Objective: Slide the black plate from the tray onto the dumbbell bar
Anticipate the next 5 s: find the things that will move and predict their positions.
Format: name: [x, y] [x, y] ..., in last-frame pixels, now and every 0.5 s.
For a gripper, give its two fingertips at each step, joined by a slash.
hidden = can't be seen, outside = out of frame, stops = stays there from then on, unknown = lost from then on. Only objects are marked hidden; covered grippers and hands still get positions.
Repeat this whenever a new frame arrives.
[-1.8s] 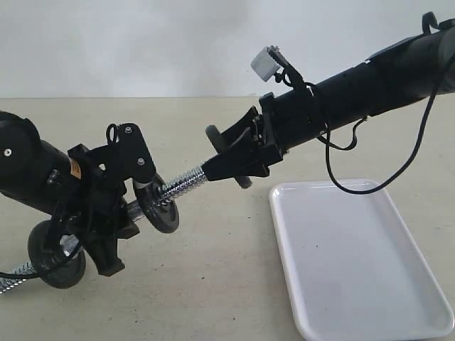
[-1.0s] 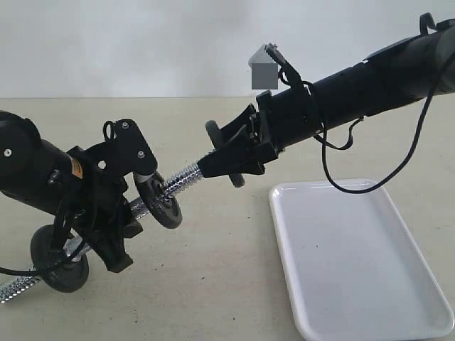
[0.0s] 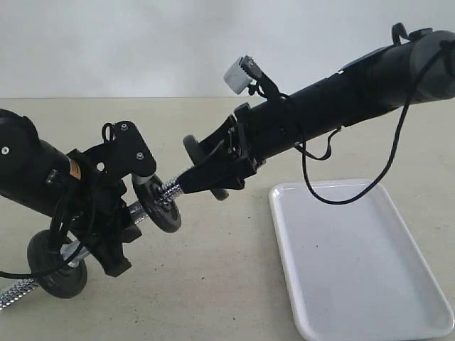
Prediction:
black weight plate: [205, 168] [182, 197] [167, 212] [158, 217] [151, 219] [150, 207] [150, 195] [147, 185] [134, 180] [127, 180] [141, 178]
chrome dumbbell bar with plates: [103, 232] [89, 254] [85, 262] [86, 261] [88, 260] [96, 254] [103, 249] [109, 244] [114, 243] [117, 243] [132, 238]
robot's left gripper: [126, 218]/[133, 233] [121, 231]/[127, 247] [106, 253]/[111, 269] [109, 247]/[116, 262] [109, 247]/[115, 263] [129, 213]/[138, 227] [123, 227]/[133, 239] [120, 230]/[135, 236] [119, 233]/[136, 233] [119, 234]/[137, 231] [125, 238]/[142, 236]
robot's right gripper: [181, 181]/[194, 155] [157, 209]/[171, 180] [142, 229]/[157, 195] [126, 211]/[153, 181] [128, 213]/[156, 185] [178, 127]/[208, 114] [215, 143]/[216, 142] [280, 170]/[280, 170] [313, 175]/[313, 175] [346, 179]/[346, 179] [338, 205]/[338, 205]

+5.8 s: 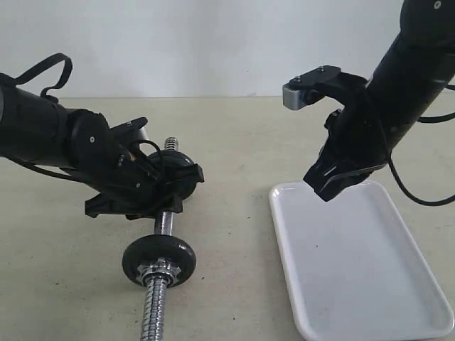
black weight plate: [170, 173] [170, 172] [172, 172] [176, 172] [184, 171] [197, 170] stops
chrome dumbbell bar with plates: [163, 229] [163, 227] [162, 227] [162, 227] [168, 227] [183, 227] stops
robot's left gripper: [164, 210]/[179, 205] [165, 208]/[180, 203] [165, 208]/[180, 203] [164, 207]/[180, 204] [161, 181]/[197, 173] [157, 191]/[195, 187] [153, 189]/[191, 191] [125, 183]/[164, 193] [109, 191]/[150, 199] [122, 204]/[162, 209] [121, 204]/[154, 209]
robot's right gripper: [322, 194]/[322, 194] [319, 192]/[319, 192] [318, 192]/[318, 192] [323, 214]/[323, 214] [313, 213]/[313, 213] [314, 218]/[314, 218] [314, 219]/[314, 219] [310, 221]/[310, 221] [258, 249]/[258, 249] [258, 247]/[258, 247] [260, 223]/[260, 223]

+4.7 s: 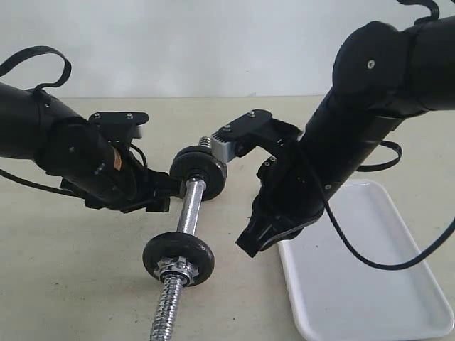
robot's left gripper: [126, 205]/[166, 207] [130, 181]/[141, 182] [67, 136]/[71, 137] outside outside outside outside outside outside outside outside
robot's right gripper: [256, 243]/[256, 243] [263, 202]/[263, 202] [301, 210]/[301, 210] [315, 197]/[315, 197] [375, 169]/[375, 169] [374, 198]/[374, 198] [350, 245]/[350, 245] [357, 241]/[357, 241] [364, 240]/[364, 240] stops

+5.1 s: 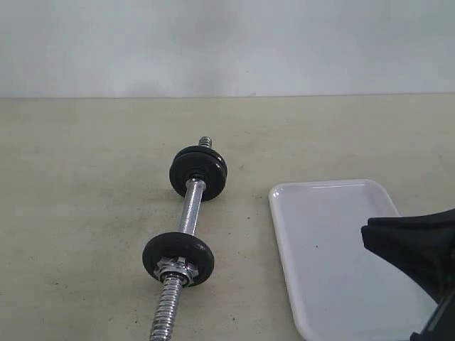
robot's right gripper: [365, 236]/[365, 236] outside outside outside outside outside outside outside outside stops

